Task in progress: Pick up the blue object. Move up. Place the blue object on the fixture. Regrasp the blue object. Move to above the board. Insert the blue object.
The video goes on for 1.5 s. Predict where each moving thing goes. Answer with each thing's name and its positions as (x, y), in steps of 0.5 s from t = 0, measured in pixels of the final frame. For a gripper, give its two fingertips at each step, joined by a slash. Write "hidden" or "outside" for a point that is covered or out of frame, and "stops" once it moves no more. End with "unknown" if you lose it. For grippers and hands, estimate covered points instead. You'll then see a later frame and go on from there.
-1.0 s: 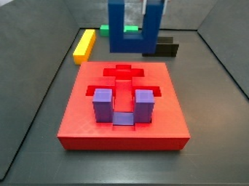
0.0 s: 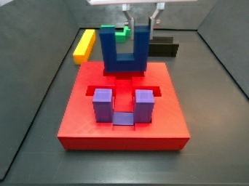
blue U-shaped block: (125, 50) (121, 53) (122, 54) (124, 58)
gripper: (150, 36)/(133, 37) (144, 41)/(127, 42) (146, 41)/(130, 42) (149, 46)/(132, 46)

